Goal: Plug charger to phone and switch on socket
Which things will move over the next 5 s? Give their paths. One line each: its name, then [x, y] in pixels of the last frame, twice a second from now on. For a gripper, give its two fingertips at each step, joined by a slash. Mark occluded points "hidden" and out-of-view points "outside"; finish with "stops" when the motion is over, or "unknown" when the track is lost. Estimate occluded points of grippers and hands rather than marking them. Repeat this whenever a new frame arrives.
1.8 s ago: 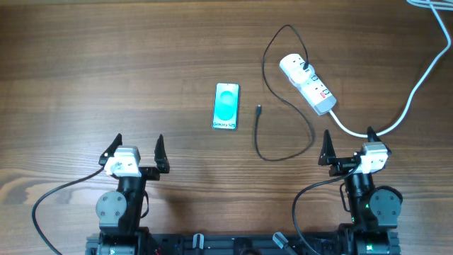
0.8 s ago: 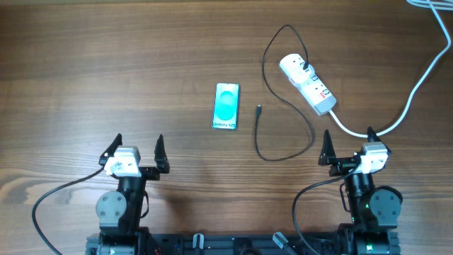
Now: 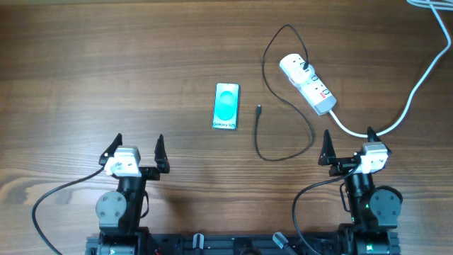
robot's left gripper: [123, 134]/[161, 136] [151, 131]/[188, 161] [127, 116]/[172, 155] [170, 71]/[196, 76] [184, 96]/[223, 93] [203, 98]/[240, 97] [211, 105]/[244, 104] [213, 99]/[246, 98] [208, 103]/[239, 101] [211, 107]/[242, 107] [211, 106]/[242, 107]

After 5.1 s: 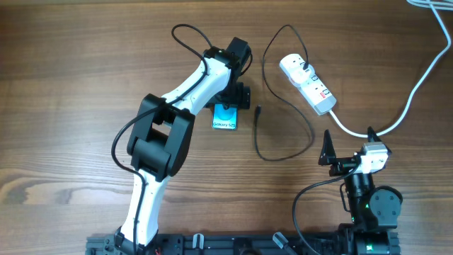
blue-screen Galaxy phone: [226, 106] [226, 106] [226, 106] [226, 106] [226, 106] [225, 107] [230, 106] [240, 89] [232, 70] [223, 64] [218, 59]
robot's left gripper: [212, 106]/[242, 107] [211, 108]/[241, 110] [213, 108]/[240, 110] [215, 108]/[239, 110] [216, 107]/[238, 109] [216, 108]/[238, 109] [217, 105]/[238, 105] [239, 98]/[253, 84] [220, 74]/[223, 51] [218, 70]/[219, 47] [219, 69]/[219, 45]
robot's right gripper: [328, 131]/[367, 128] [328, 131]/[367, 128] [328, 131]/[367, 128] [328, 131]/[367, 128] [328, 131]/[367, 128] [328, 131]/[367, 128] [328, 131]/[367, 128] [328, 131]/[367, 128] [328, 131]/[367, 128] [311, 140]/[316, 137] [334, 126]/[363, 138]

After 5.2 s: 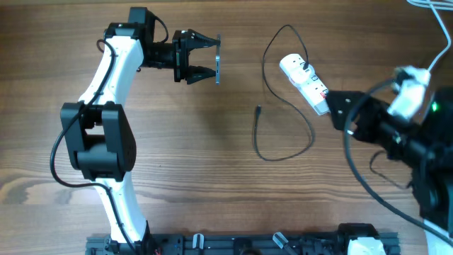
robot's left gripper: [219, 69]/[219, 45] [219, 69]/[219, 45] [219, 70]/[219, 45] [219, 70]/[219, 45] [219, 70]/[219, 45] [219, 70]/[219, 45] [218, 75]/[218, 38] [218, 72]/[218, 40] [218, 66]/[218, 45] [218, 61]/[218, 50] [218, 56]/[218, 56]
robot's right gripper: [324, 94]/[354, 103] [207, 100]/[249, 89] [197, 67]/[232, 65] [206, 62]/[227, 61] [209, 60]/[222, 60] [214, 59]/[219, 59] [217, 58]/[218, 59] [225, 58]/[225, 59] [225, 59]/[225, 60] [220, 62]/[220, 63] [219, 59]/[220, 64]

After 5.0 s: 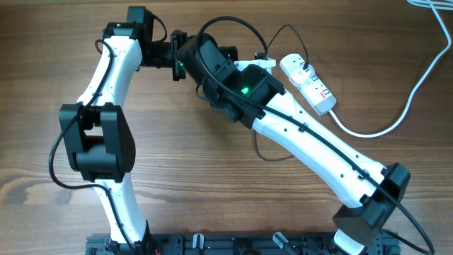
blue-screen Galaxy phone: hidden [217, 65] [202, 73] [167, 88] [151, 95] [151, 95] [151, 95] [151, 95] [159, 86] [183, 61] [200, 42]
black charger cable: [287, 103] [287, 103] [287, 103] [287, 103] [287, 103] [287, 103] [287, 103] [287, 103] [284, 103] [273, 103] [263, 103]
robot's left gripper: [218, 56]/[218, 56] [218, 57]/[218, 56] [206, 73]/[206, 72] [146, 86]/[147, 86] [144, 87]/[145, 86] [144, 87]/[145, 86] [144, 87]/[145, 86] [144, 87]/[145, 86] [158, 75]/[159, 75] [194, 41]/[194, 41] [204, 38]/[204, 37]
robot's right gripper: [220, 59]/[220, 63] [219, 34]/[241, 70] [311, 58]/[348, 80] [262, 106]/[290, 113] [251, 115]/[268, 119] [255, 118]/[264, 120] [257, 118]/[262, 120] [258, 119]/[260, 119] [256, 118]/[257, 118] [239, 115]/[240, 115] [216, 113]/[219, 112]

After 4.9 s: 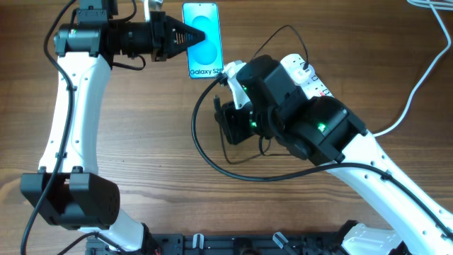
blue-screen Galaxy phone: [203, 40] [176, 59] [148, 78] [119, 97] [102, 103] [96, 106] [99, 102] [109, 94] [147, 43] [160, 32] [168, 33]
black charger cable: [263, 103] [258, 104] [255, 106] [255, 106] [255, 106] [255, 106] [255, 105] [255, 104] [251, 100] [245, 96] [244, 92]
robot's left gripper: [203, 37]/[203, 37] [209, 43]/[209, 43] [138, 76]/[139, 76] [110, 90]/[111, 90] [84, 100]/[85, 100] [84, 100]/[85, 100] [84, 100]/[85, 100] [90, 94]/[91, 93] [154, 35]/[154, 35] [162, 27]/[162, 27] [170, 29]/[170, 29]
robot's right gripper: [217, 116]/[220, 115] [216, 115]/[225, 111] [194, 114]/[230, 106] [185, 128]/[205, 122] [187, 129]/[200, 125] [192, 129]/[202, 126] [195, 129]/[199, 128] [195, 127]/[195, 127] [192, 109]/[192, 108] [185, 100]/[186, 100] [181, 97]/[181, 96]

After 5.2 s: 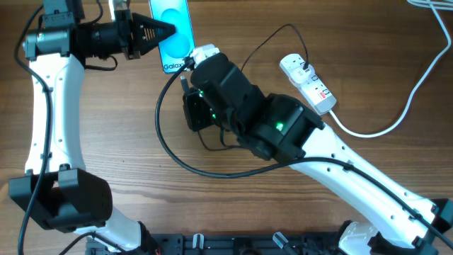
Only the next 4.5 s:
robot's right gripper: [189, 94]/[189, 94] [189, 93]/[190, 93] [188, 93]/[188, 93] [185, 95]/[185, 95] [185, 95]/[186, 95] [185, 92]/[186, 92] [187, 91]/[187, 90] [184, 88]/[185, 88] [182, 84]/[182, 84] [176, 69]/[186, 64]

